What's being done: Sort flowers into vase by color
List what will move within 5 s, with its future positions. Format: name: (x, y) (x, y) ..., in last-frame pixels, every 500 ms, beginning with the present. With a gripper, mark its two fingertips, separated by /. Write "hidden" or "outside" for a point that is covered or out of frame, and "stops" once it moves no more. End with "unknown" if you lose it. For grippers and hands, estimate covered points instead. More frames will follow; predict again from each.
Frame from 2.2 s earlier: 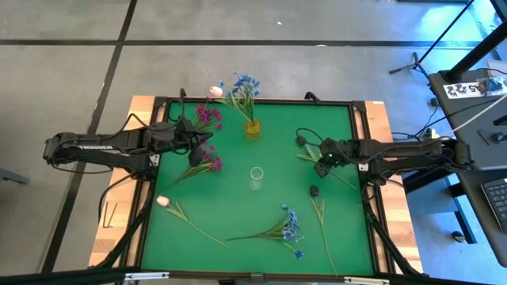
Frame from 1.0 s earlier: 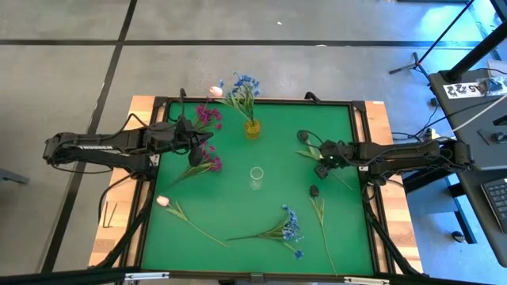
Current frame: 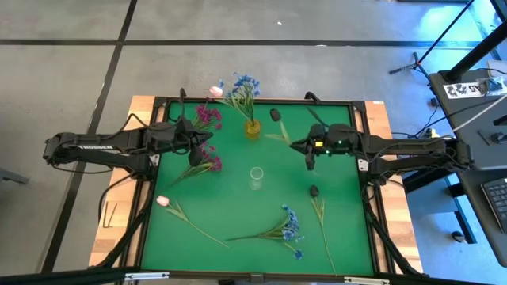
black tulip: (288, 139) (282, 139) (276, 141) (271, 144) (260, 144) (250, 145) (245, 151) (240, 160) stops
robot's left gripper: (213, 135)/(213, 135) (213, 135)/(213, 135) (213, 135)/(213, 135) (212, 134)/(213, 135) (212, 135)/(212, 135) (212, 135)/(212, 135) (212, 135)/(212, 136) (212, 135)/(212, 135) (208, 136)/(208, 137) (196, 137)/(198, 140) (184, 150)/(188, 156)
robot's right gripper: (290, 146)/(290, 145) (286, 153)/(286, 152) (293, 153)/(293, 152) (273, 157)/(273, 157) (258, 154)/(258, 153) (252, 157)/(252, 156) (250, 161)/(250, 157) (251, 164)/(250, 155) (259, 156)/(259, 147) (264, 156)/(264, 147) (264, 163)/(264, 154)

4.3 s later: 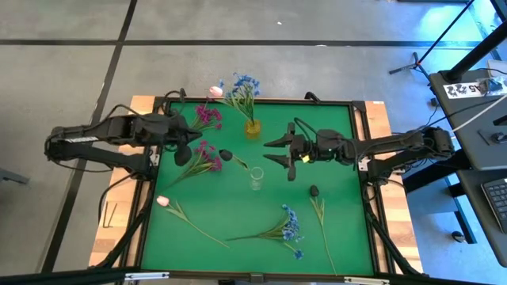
purple flower bunch: (200, 165) (200, 165) (200, 165) (200, 165) (200, 162) (199, 158) (203, 138) (207, 122) (212, 116) (218, 110) (219, 103)
robot's left gripper: (202, 135)/(202, 136) (188, 146)/(191, 153) (185, 163)/(189, 169) (185, 167)/(190, 171) (188, 166)/(193, 170) (195, 164)/(196, 165) (203, 151)/(203, 151) (200, 127)/(200, 127) (204, 114)/(204, 114) (209, 117)/(209, 117) (227, 120)/(227, 121)
robot's right gripper: (264, 155)/(264, 145) (264, 159)/(264, 150) (265, 166)/(264, 156) (264, 165)/(264, 155) (264, 163)/(265, 154) (267, 162)/(267, 152) (274, 160)/(274, 150) (276, 159)/(276, 149) (275, 158)/(275, 148) (275, 157)/(275, 147) (262, 155)/(262, 144)

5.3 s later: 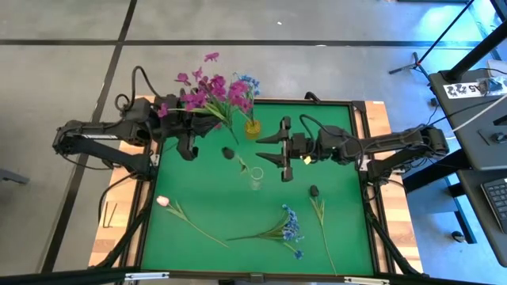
purple flower bunch: (216, 98) (235, 104) (235, 103) (235, 102) (244, 104) (270, 111) (266, 124) (254, 134) (250, 140) (252, 152) (255, 153)
robot's left gripper: (223, 116)/(223, 116) (241, 123)/(241, 123) (242, 124)/(242, 124) (242, 119)/(242, 122) (228, 108)/(229, 118) (212, 111)/(213, 120) stops
robot's right gripper: (256, 153)/(256, 142) (242, 143)/(242, 133) (242, 144)/(242, 137) (244, 141)/(244, 140) (254, 139)/(254, 137) (265, 146)/(265, 145) (258, 157)/(258, 156) (254, 166)/(254, 165) (254, 171)/(254, 170) (254, 175)/(254, 168) (260, 176)/(261, 164)

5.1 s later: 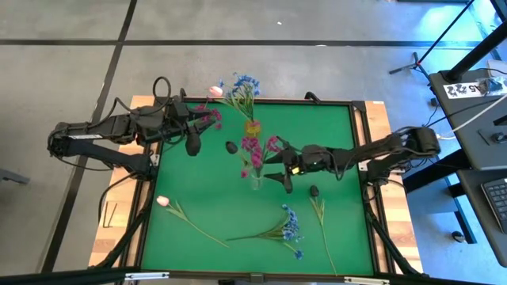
pink tulip: (185, 219) (185, 219) (185, 219) (185, 219) (185, 219) (185, 219) (185, 219) (184, 216) (187, 205) (194, 183) (197, 153)
robot's left gripper: (211, 113)/(214, 121) (199, 107)/(205, 114) (200, 121)/(204, 127) (204, 158)/(206, 165) (192, 194)/(193, 203) (188, 216)/(188, 225) (189, 217)/(187, 225) (188, 217)/(188, 218) (188, 201)/(188, 201) (196, 182)/(196, 182) (197, 157)/(197, 157)
robot's right gripper: (264, 175)/(264, 163) (282, 167)/(283, 155) (293, 182)/(295, 170) (294, 189)/(296, 176) (294, 188)/(296, 174) (294, 187)/(296, 174) (294, 187)/(296, 174) (293, 188)/(295, 174) (290, 189)/(290, 175) (285, 182)/(284, 165) (259, 163)/(261, 149)

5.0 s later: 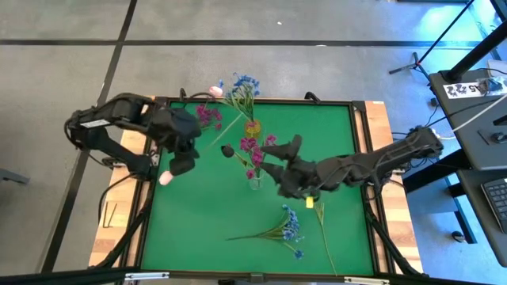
pink tulip: (197, 153) (206, 160) (206, 159) (205, 157) (206, 143) (210, 117) (222, 89) (256, 64) (257, 67) (238, 81) (226, 89)
robot's left gripper: (197, 157)/(197, 157) (209, 162)/(209, 162) (209, 161)/(209, 161) (209, 160)/(209, 161) (209, 145)/(210, 151) (187, 96)/(186, 107) (197, 97)/(197, 107) (197, 102)/(198, 111) (216, 104)/(218, 112) (232, 92)/(235, 101) (239, 91)/(242, 101)
robot's right gripper: (259, 163)/(261, 149) (247, 135)/(250, 122) (249, 132)/(250, 124) (250, 130)/(250, 130) (255, 127)/(255, 127) (263, 115)/(263, 115) (268, 107)/(268, 107) (286, 101)/(286, 100) (277, 109)/(277, 109) (267, 118)/(267, 118) (260, 121)/(260, 121)

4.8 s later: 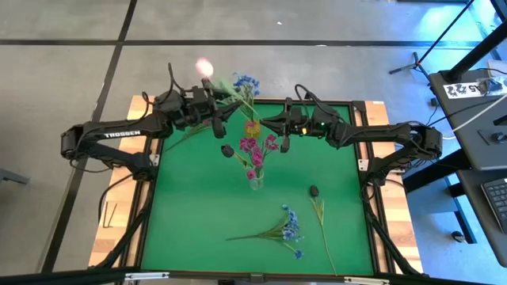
pink tulip: (227, 89) (226, 88) (225, 88) (224, 93) (226, 97) (224, 94) (227, 94) (235, 97) (243, 100) (247, 105) (250, 108)
pink tulip: (231, 105) (231, 105) (231, 105) (231, 105) (231, 105) (231, 105) (232, 104) (235, 102) (239, 99) (246, 94) (250, 90)
blue flower bunch: (244, 96) (244, 96) (244, 96) (244, 96) (244, 96) (244, 96) (246, 95) (250, 95) (254, 94) (258, 95) (260, 96)
robot's left gripper: (239, 91)/(242, 102) (243, 102)/(244, 111) (242, 102)/(243, 112) (241, 99)/(242, 104) (241, 100)/(241, 100) (237, 96)/(237, 96) (239, 94)/(239, 94) (250, 100)/(250, 100) (250, 105)/(250, 105) (251, 109)/(251, 109) (252, 112)/(252, 113)
robot's right gripper: (260, 121)/(260, 120) (260, 122)/(260, 121) (260, 122)/(260, 122) (260, 123)/(260, 123) (260, 124)/(260, 122) (264, 125)/(267, 113) (271, 124)/(274, 110) (271, 127)/(274, 114) stops

